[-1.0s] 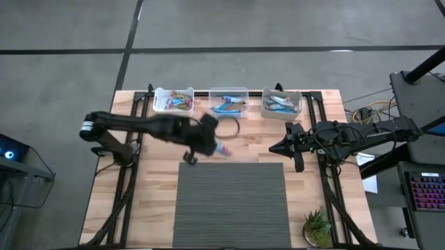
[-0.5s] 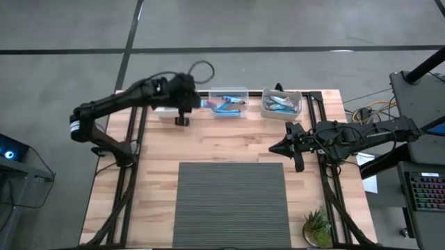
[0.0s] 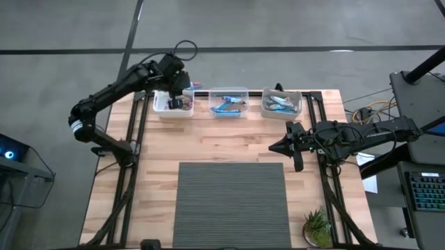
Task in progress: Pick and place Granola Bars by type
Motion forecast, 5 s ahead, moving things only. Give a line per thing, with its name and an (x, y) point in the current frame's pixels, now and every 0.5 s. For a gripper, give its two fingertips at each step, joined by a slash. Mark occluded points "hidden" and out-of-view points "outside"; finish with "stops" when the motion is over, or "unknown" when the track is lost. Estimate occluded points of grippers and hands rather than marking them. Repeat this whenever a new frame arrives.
blue and pink granola bar: (193, 86) (185, 83) (181, 104) (181, 106) (181, 103) stops
robot's left gripper: (183, 86)/(183, 89) (176, 83)/(176, 86) (172, 101)/(172, 104) (170, 104)/(170, 107) (170, 101)/(171, 107) (190, 100)/(190, 100) (194, 108)/(194, 108) (197, 144)/(197, 145) (182, 149)/(182, 149) stops
robot's right gripper: (268, 148)/(268, 148) (268, 148)/(268, 148) (268, 148)/(268, 148) (268, 148)/(268, 148) (268, 148)/(268, 148) (268, 143)/(268, 143) (267, 143)/(267, 143) (262, 152)/(262, 152) (271, 152)/(271, 152) (274, 140)/(274, 140) (276, 146)/(276, 146)

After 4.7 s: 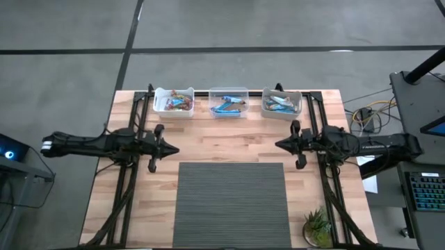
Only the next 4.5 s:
robot's right gripper: (275, 143)/(275, 143) (276, 146)/(276, 146) (280, 145)/(280, 145) (284, 144)/(284, 144) (282, 146)/(282, 146) (279, 149)/(279, 149) stops

